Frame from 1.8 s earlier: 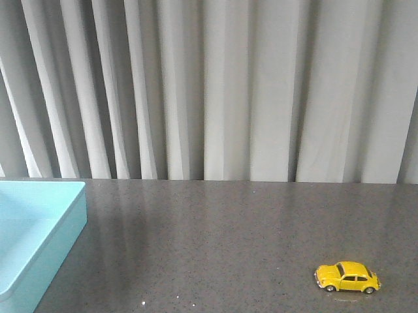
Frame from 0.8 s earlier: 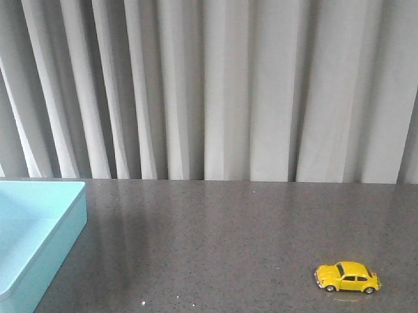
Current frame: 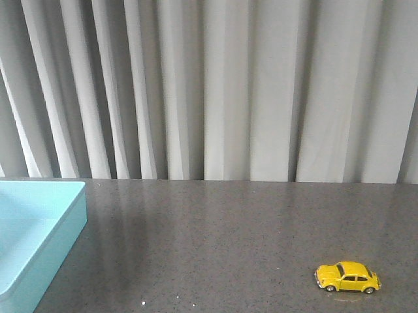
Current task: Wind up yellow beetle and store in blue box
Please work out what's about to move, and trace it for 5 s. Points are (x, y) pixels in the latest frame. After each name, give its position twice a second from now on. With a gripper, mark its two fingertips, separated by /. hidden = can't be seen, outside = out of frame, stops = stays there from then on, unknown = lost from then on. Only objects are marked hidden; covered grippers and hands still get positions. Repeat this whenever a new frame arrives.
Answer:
yellow toy beetle car: (347, 277) (347, 277) (347, 277) (347, 277) (347, 277) (347, 277) (347, 277) (345, 277) (350, 277) (400, 282) (413, 283)
robot's right gripper: outside outside outside outside outside (364, 265)/(404, 267) (344, 255)/(378, 259) (338, 272)/(371, 275) (337, 274)/(369, 277) (409, 281)/outside outside

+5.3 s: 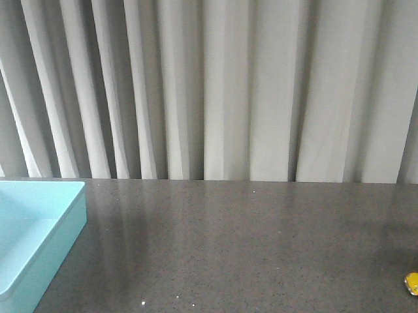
yellow toy beetle car: (414, 284) (333, 274) (257, 265) (233, 262) stops
robot's left gripper: outside outside outside outside outside outside outside (81, 201)/(100, 217) (170, 223)/(178, 247) (209, 237)/(214, 261) (223, 254)/(228, 277)
robot's right gripper: outside (395, 180)/outside outside outside outside stops

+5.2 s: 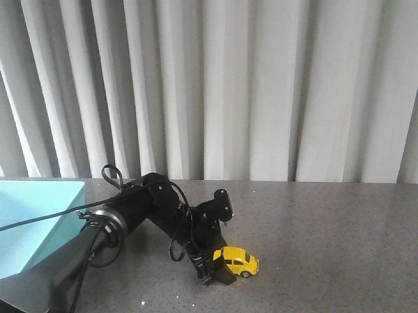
yellow toy beetle car: (230, 262) (231, 263) (213, 240) (155, 189) (89, 185) (32, 219) (9, 239) (10, 248) stops
robot's left gripper: (226, 255)/(232, 278) (228, 259)/(231, 273) (218, 240)/(222, 255) (154, 184)/(164, 197) (36, 149)/(54, 155) outside/(6, 222) outside/(9, 241) outside/(11, 255) outside/(14, 213) (25, 153)/(57, 162) (20, 217)/(55, 230)

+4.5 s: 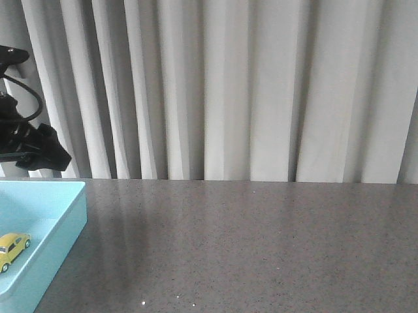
robot's left gripper: (26, 153)/(58, 162) (19, 219)/(53, 232) outside outside outside outside outside outside stops

